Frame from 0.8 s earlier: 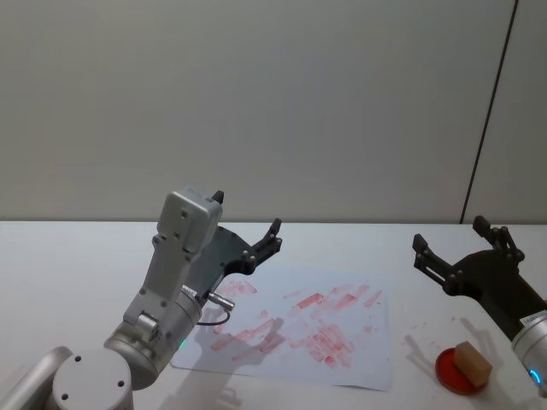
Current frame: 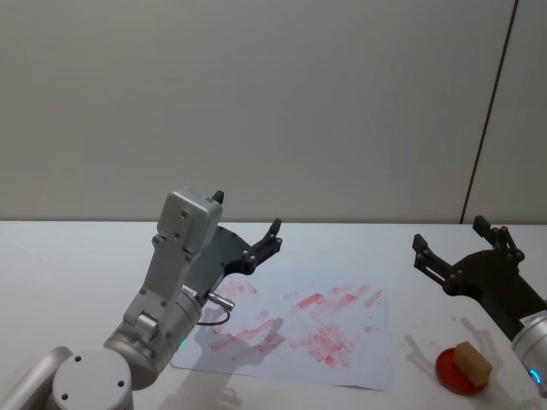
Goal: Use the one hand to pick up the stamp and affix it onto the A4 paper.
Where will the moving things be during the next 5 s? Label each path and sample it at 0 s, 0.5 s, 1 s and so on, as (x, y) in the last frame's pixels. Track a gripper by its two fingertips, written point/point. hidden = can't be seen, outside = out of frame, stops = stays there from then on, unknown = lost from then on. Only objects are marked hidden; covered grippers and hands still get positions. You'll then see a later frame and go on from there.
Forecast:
wooden block stamp: (473, 364) (473, 364) (473, 364) (473, 364) (473, 364) (473, 364) (473, 364) (473, 364) (471, 363) (453, 328) (394, 295)
robot's right gripper: (419, 238)/(475, 220) (422, 239)/(479, 221) (447, 272)/(503, 254) (467, 324)/(521, 303) (465, 354)/(518, 329) (457, 369)/(508, 343) (450, 371)/(500, 346) (455, 366)/(486, 350) (465, 362)/(477, 356) (450, 329)/(462, 323) (383, 289)/(394, 282)

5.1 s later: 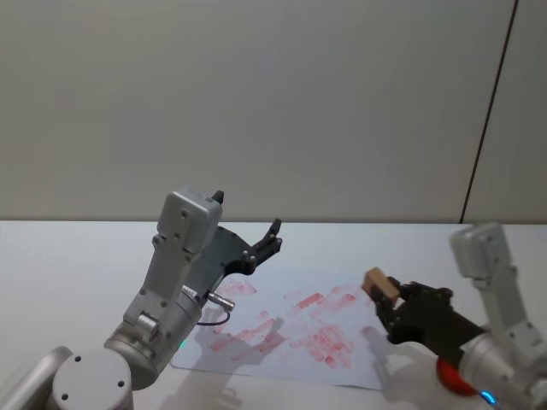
wooden block stamp: (380, 288) (357, 310) (354, 324) (351, 337) (355, 318) (376, 270) (434, 288) (460, 322) (474, 349) (471, 361) (471, 364)
robot's right gripper: (372, 289)/(383, 283) (351, 312)/(361, 304) (347, 338)/(356, 331) (347, 343)/(357, 336) (345, 315)/(355, 309) (369, 261)/(381, 257) (438, 292)/(449, 288) (468, 330)/(480, 325) (467, 351)/(479, 346) (454, 363)/(484, 349) (444, 370)/(493, 347)

